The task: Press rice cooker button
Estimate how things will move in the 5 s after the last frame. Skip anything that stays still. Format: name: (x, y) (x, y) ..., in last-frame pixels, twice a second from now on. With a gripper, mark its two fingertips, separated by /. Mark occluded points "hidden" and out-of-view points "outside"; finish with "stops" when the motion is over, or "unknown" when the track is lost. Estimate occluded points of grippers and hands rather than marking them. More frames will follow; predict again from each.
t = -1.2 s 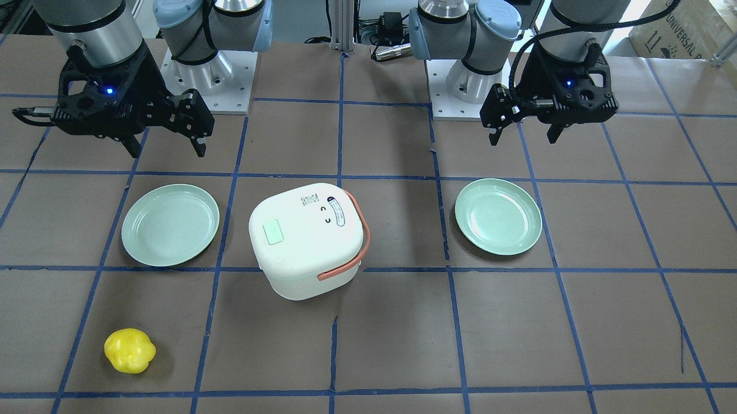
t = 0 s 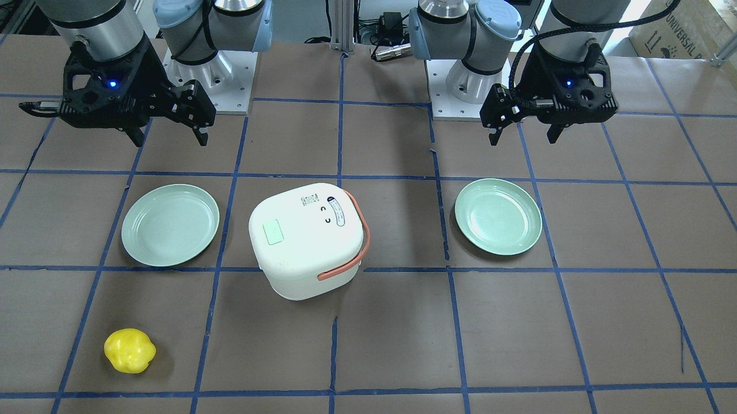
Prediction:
robot's right gripper: (202, 143)/(144, 143) (205, 141)/(147, 142) (232, 152)/(177, 157) (239, 169)/(217, 173) (249, 175)/(248, 175) (261, 186)/(261, 186) (266, 213)/(266, 213) (267, 230)/(267, 230) stops

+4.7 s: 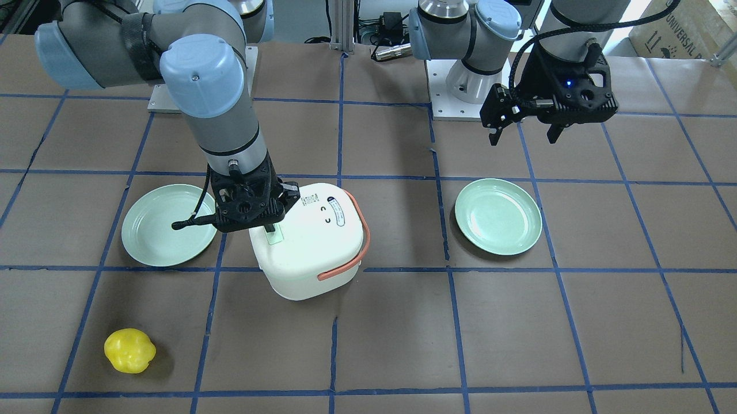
robot's right gripper: (269, 228)/(268, 228) (270, 228)/(270, 228) (269, 230)/(269, 230) (266, 228)/(264, 229) (276, 203)/(240, 210) (238, 191)/(177, 197) (191, 182)/(132, 182) (192, 160)/(134, 159) (191, 155)/(132, 154) (193, 152)/(134, 151) (198, 154)/(140, 153)

